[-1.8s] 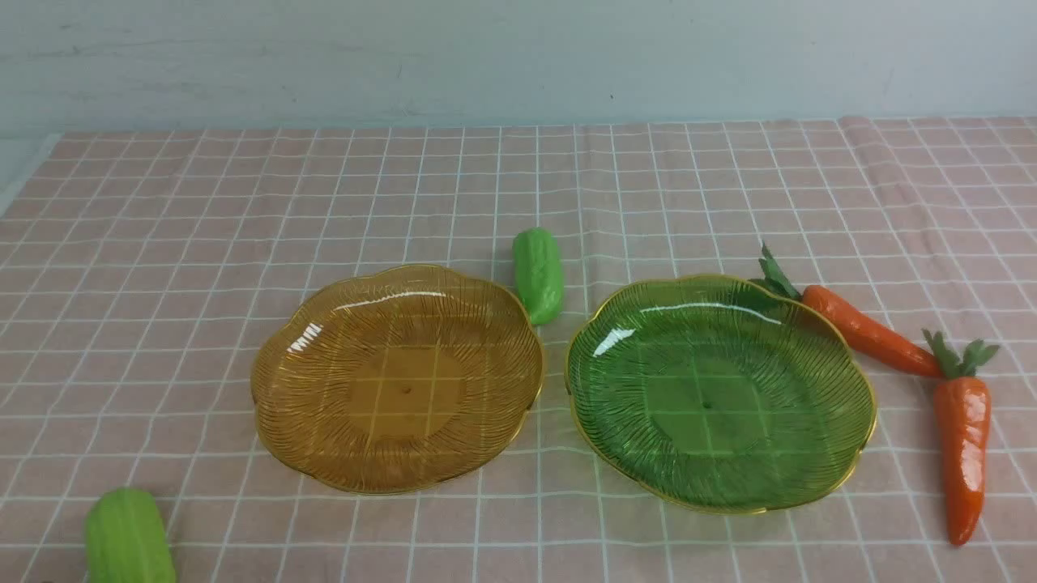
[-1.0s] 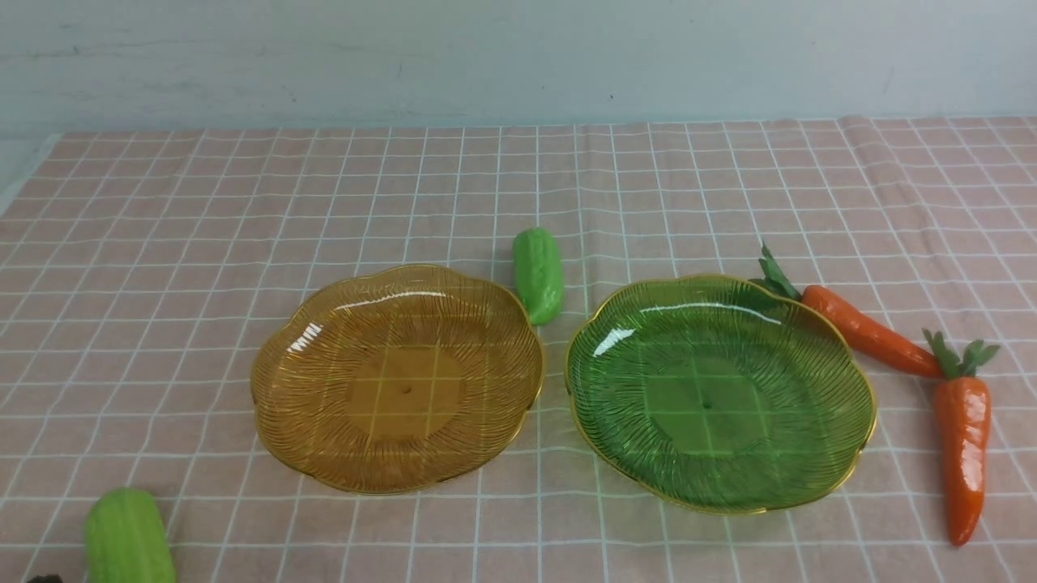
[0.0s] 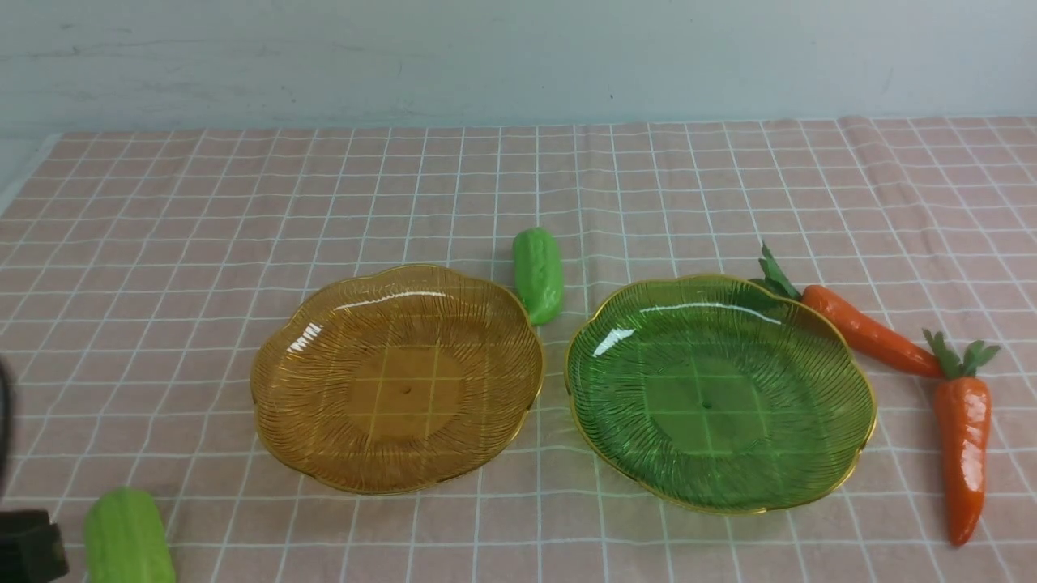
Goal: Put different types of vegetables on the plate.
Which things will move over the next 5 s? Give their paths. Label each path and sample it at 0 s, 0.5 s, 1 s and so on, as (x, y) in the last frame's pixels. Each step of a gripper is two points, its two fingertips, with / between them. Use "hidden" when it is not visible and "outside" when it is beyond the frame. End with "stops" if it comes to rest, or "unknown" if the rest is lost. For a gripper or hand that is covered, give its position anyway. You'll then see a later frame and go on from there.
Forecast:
green gourd: (130, 547) (130, 547) (130, 547) (130, 547) (137, 529) (285, 373) (344, 353) (372, 376) stops
orange carrot: (962, 437) (962, 437) (962, 437) (962, 437) (962, 437) (962, 437) (962, 437) (962, 437) (897, 350) (759, 364) (734, 394)
robot's left gripper: (56, 556)/(56, 556) (92, 487)/(93, 486) (72, 528)/(175, 494) (113, 543)/(168, 525) (295, 313)/(340, 313) (332, 308)/(400, 311) (371, 178)/(375, 178) (505, 157)/(535, 154) (507, 227)/(563, 228) (532, 246)/(566, 244) (528, 119)/(564, 119)
robot's right gripper: outside outside (1006, 423)/(1006, 423) (990, 402)/(990, 402) outside (962, 434)/(1027, 451) (962, 404)/(1003, 411) (759, 342)/(792, 346) (734, 375)/(795, 381) (800, 304)/(864, 285) (875, 341)/(936, 306)

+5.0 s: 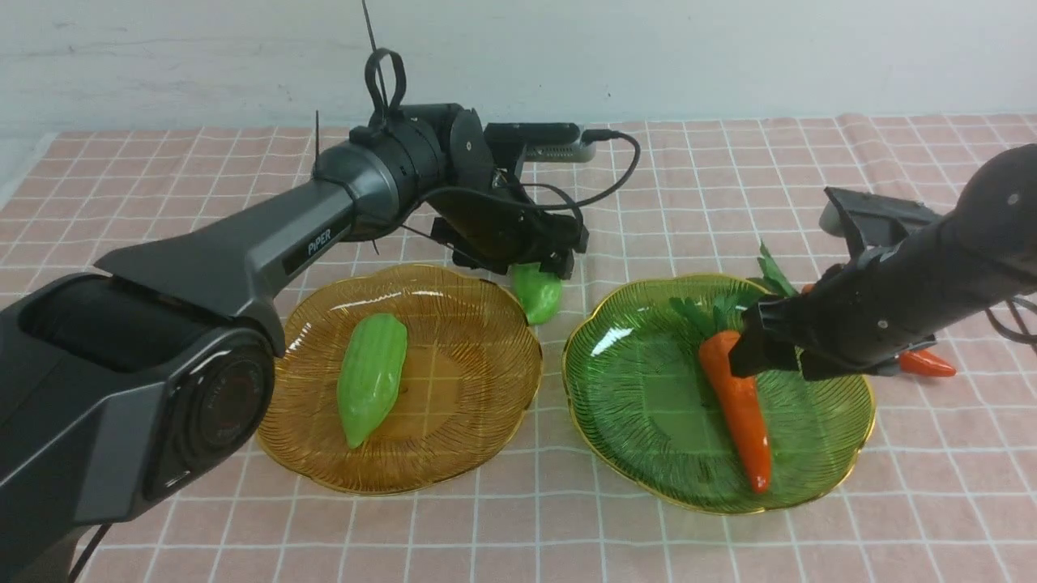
green gourd: (536, 275) (550, 231) (532, 149) (446, 241) (429, 280) (437, 348) (459, 395) stops
orange carrot: (856, 324) (856, 324) (856, 324) (856, 324) (856, 321) (922, 230) (759, 235) (686, 358) (680, 390) stops
robot's left gripper: (528, 119)/(564, 119) (454, 166)/(494, 170) (414, 254)/(454, 260) (415, 266)/(456, 272) (404, 267)/(466, 276) (415, 239)/(438, 242) (251, 248)/(251, 248) (78, 432)/(78, 432) (52, 412)/(52, 412) (26, 430)/(26, 430) (26, 430)/(26, 430)
robot's right gripper: (875, 341)/(936, 306) (881, 358)/(934, 330) (862, 358)/(914, 336) (852, 360)/(893, 344) (931, 263)/(964, 256) (746, 259)/(774, 261) (666, 367)/(725, 360) (935, 27)/(937, 27) outside outside outside

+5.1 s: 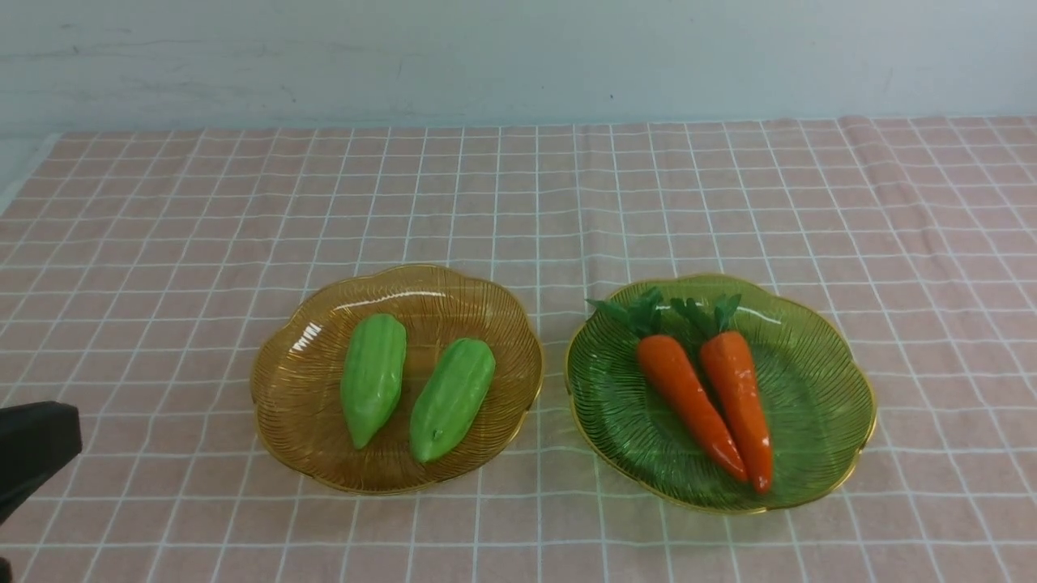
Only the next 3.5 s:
robot's left gripper: (21, 428)/(21, 428) (11, 567)/(11, 567) outside stops

